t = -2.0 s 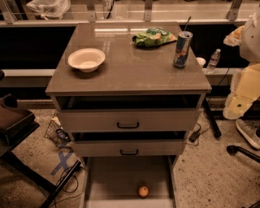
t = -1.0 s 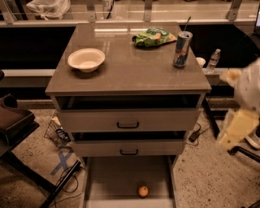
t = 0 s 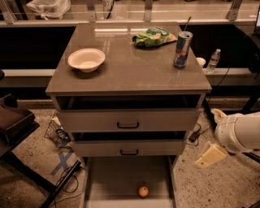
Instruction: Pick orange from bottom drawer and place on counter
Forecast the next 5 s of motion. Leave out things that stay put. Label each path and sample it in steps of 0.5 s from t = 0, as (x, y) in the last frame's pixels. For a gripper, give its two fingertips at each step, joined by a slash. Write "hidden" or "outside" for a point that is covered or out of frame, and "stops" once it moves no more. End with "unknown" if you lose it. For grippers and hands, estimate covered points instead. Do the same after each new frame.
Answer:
robot gripper: (196, 165)/(212, 110) (187, 172)/(205, 124) (175, 183)/(196, 143) (170, 187)/(192, 151) (164, 190)/(182, 154) (163, 195)/(174, 157) (162, 197)/(170, 158) (160, 200)/(166, 162) (159, 203)/(161, 166) (156, 205)/(157, 170) (152, 206)/(151, 174)

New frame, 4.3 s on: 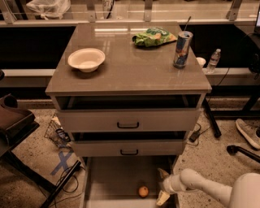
orange: (143, 191) (143, 191) (143, 191) (143, 191) (143, 191) (143, 191) (143, 191) (145, 188) (147, 181) (153, 171) (158, 159)
robot gripper: (157, 204)/(158, 169) (153, 206)/(153, 173) (149, 206)/(148, 177) (145, 206)/(143, 181) (142, 198)/(142, 184) (142, 198)/(142, 184) (142, 198)/(142, 184) (143, 195)/(144, 181) (145, 188)/(146, 173) (150, 179)/(152, 164) (154, 168)/(157, 152)

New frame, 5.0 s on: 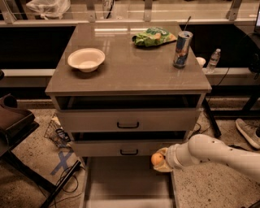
orange: (158, 159) (161, 151) (165, 142) (171, 127) (177, 105) (182, 98) (178, 84) (168, 68) (152, 66) (151, 65) (147, 61)
robot gripper: (154, 168)/(157, 152) (158, 160)/(161, 143) (161, 151)/(164, 134) (167, 137)/(170, 119) (173, 116)/(176, 97) (178, 111)/(181, 90) (174, 97)/(177, 76) (163, 81)/(168, 61) (147, 78)/(153, 60) (146, 77)/(152, 59) (142, 72)/(147, 55)

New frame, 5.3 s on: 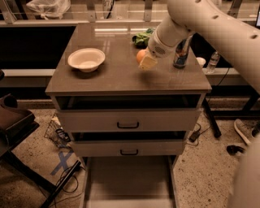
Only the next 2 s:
orange: (143, 57) (139, 61) (137, 63) stops
robot gripper: (139, 68)/(144, 52) (135, 72)/(139, 58) (133, 74)/(138, 60) stops

